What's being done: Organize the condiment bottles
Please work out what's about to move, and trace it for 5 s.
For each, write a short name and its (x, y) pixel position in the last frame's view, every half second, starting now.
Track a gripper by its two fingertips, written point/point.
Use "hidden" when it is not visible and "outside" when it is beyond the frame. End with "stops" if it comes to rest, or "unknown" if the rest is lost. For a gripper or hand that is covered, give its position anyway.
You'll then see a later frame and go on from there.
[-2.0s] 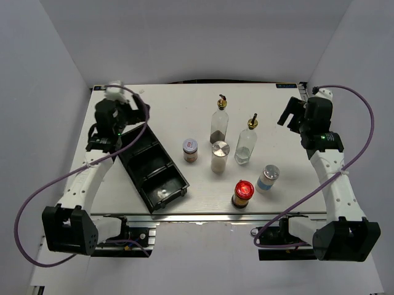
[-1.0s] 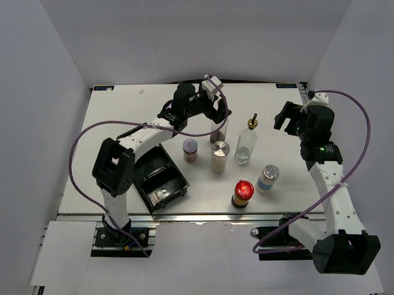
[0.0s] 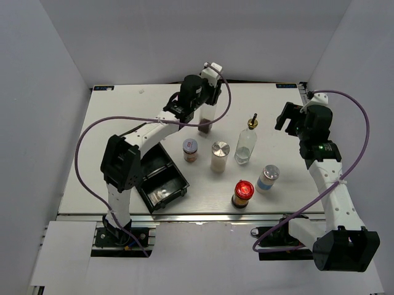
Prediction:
glass bottle with dark contents: (208, 112) (161, 94) hidden (138, 115) (139, 122) (139, 123) (139, 124) (139, 124) hidden (139, 124) (139, 124)
clear glass bottle with gold spout: (246, 143) (246, 143) (246, 143) (246, 143) (246, 143) (246, 143) (246, 143) (247, 142) (248, 130) (233, 109) (221, 117)
robot's left gripper: (213, 86)/(220, 91) (150, 63)/(161, 61) (107, 90)/(116, 85) (116, 98)/(124, 93) (124, 103)/(131, 99) (118, 107)/(138, 97) (106, 100)/(128, 89) (126, 92)/(149, 87) (186, 94)/(202, 103) (217, 98)/(228, 114) (221, 100)/(231, 116)
robot's right gripper: (279, 118)/(300, 122) (280, 120)/(301, 124) (280, 121)/(301, 126) (280, 122)/(301, 127) (277, 122)/(298, 127) (273, 117)/(294, 116) (253, 122)/(270, 115) (244, 123)/(252, 121) (244, 107)/(253, 105) (228, 88)/(235, 85) (216, 93)/(222, 89)

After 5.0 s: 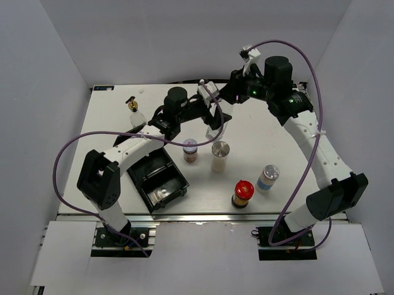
clear glass bottle with gold spout: (222, 117) (219, 115) (207, 99) (137, 60) (106, 87) (107, 119) (113, 126) (119, 132) hidden hidden (124, 135)
robot's left gripper: (220, 99)/(231, 116) (222, 101)/(230, 113) (206, 88)/(219, 96) (146, 44)/(166, 43) (78, 79)/(94, 69) (93, 118)/(108, 110) (103, 122)/(118, 115) (108, 127)/(122, 121) (108, 125)/(127, 117) (99, 122)/(118, 111) (86, 120)/(105, 104)
robot's right gripper: (217, 93)/(223, 89) (212, 90)/(227, 80) (230, 76)/(250, 65) (254, 87)/(275, 83) (256, 90)/(278, 86) (256, 94)/(277, 90) (254, 99)/(274, 96) (249, 107)/(268, 102) (235, 125)/(251, 114) (214, 146)/(227, 132) (210, 151)/(224, 138)

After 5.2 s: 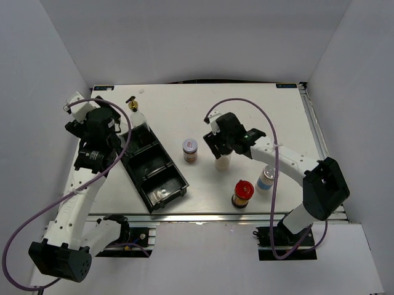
silver-lidded beige shaker: (222, 155) (206, 138) (156, 142) (156, 152) stops
red-lidded sauce jar: (243, 194) (243, 194) (243, 194) (243, 194) (243, 194) (243, 194) (243, 194) (243, 194) (243, 194) (219, 175) (186, 148)
robot's left gripper: (85, 124)/(103, 108) (82, 134)/(101, 117) (81, 137)/(99, 120) (80, 137)/(98, 120) (85, 133)/(103, 117) (102, 106)/(124, 96) (207, 129)/(225, 142) (239, 170)/(250, 188) (243, 179)/(254, 198) (236, 178)/(247, 192) (183, 138)/(202, 141)
robot's right gripper: (214, 151)/(226, 142) (196, 135)/(210, 123) (146, 141)/(156, 126) (146, 151)/(155, 138) (142, 152)/(152, 135) (197, 124)/(215, 113) (269, 122)/(289, 127) (269, 125)/(289, 129) stops

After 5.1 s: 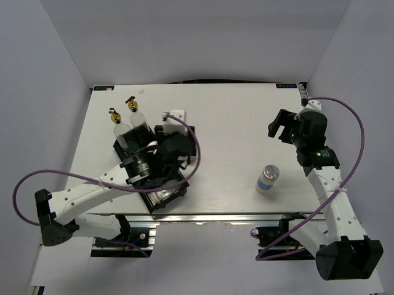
red-lidded sauce jar: (183, 145) (173, 165) (173, 169) (173, 173) (175, 176) stops
blue-labelled shaker: (267, 178) (267, 178) (267, 178) (267, 178) (267, 178) (267, 178) (267, 178) (265, 174) (260, 166) (242, 160) (233, 156)
robot's left gripper: (172, 136)/(192, 137) (162, 155)/(180, 156) (163, 160)/(181, 159) (159, 165)/(177, 165) (165, 168)/(183, 169) (163, 164)/(184, 164) (182, 125)/(204, 125) (193, 120)/(213, 123) (224, 145)/(232, 159) (236, 156)/(237, 175) (238, 159)/(238, 165)
robot's right gripper: (270, 125)/(290, 130) (272, 125)/(293, 130) (271, 126)/(292, 131) (270, 126)/(290, 131) (270, 128)/(290, 132) (270, 144)/(290, 150) (260, 163)/(281, 166) (264, 172)/(279, 174) (255, 158)/(271, 159) (237, 153)/(250, 150) (231, 152)/(245, 148)

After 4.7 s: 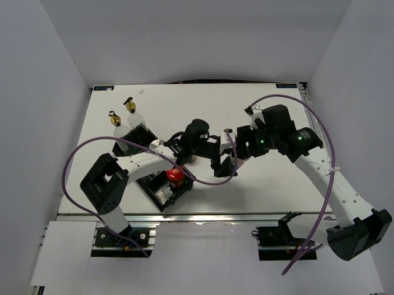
blue-labelled shaker: (236, 160) (232, 153) (217, 134) (160, 129) (137, 143) (134, 153) (135, 156) hidden (143, 163) stops
robot's left gripper: (237, 156)/(238, 175) (237, 155)/(238, 164) (219, 135)/(225, 141) (151, 119)/(162, 117) (127, 145)/(137, 141) (130, 153)/(140, 149) (131, 157)/(140, 153) (126, 159)/(144, 150) (128, 150)/(147, 141) (123, 141)/(143, 130) (118, 135)/(138, 122)
robot's right gripper: (232, 154)/(244, 151) (232, 148)/(250, 144) (253, 132)/(275, 131) (256, 136)/(276, 138) (253, 137)/(273, 139) (252, 137)/(271, 139) (249, 138)/(268, 139) (236, 142)/(252, 139) (203, 147)/(218, 137) (183, 148)/(196, 137) (186, 152)/(196, 143)

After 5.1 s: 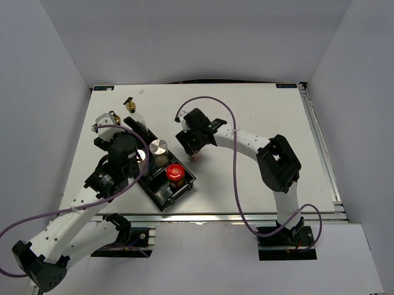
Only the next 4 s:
small white-lidded spice jar: (193, 149) (177, 158) (165, 173) (160, 187) (161, 187) (161, 187) hidden (166, 187) (166, 187)
robot's left gripper: (118, 135)/(137, 122) (117, 135)/(137, 123) (111, 141)/(130, 127) (107, 143)/(125, 129) (103, 148)/(122, 134) (98, 151)/(117, 136) (108, 144)/(127, 129) (107, 140)/(126, 125) (107, 136)/(126, 121)
robot's right gripper: (187, 152)/(197, 143) (178, 137)/(188, 122) (159, 185)/(160, 168) (155, 193)/(155, 177) (153, 192)/(154, 177) (153, 191)/(154, 176) (162, 195)/(164, 181) (156, 191)/(160, 171) (199, 141)/(217, 130)

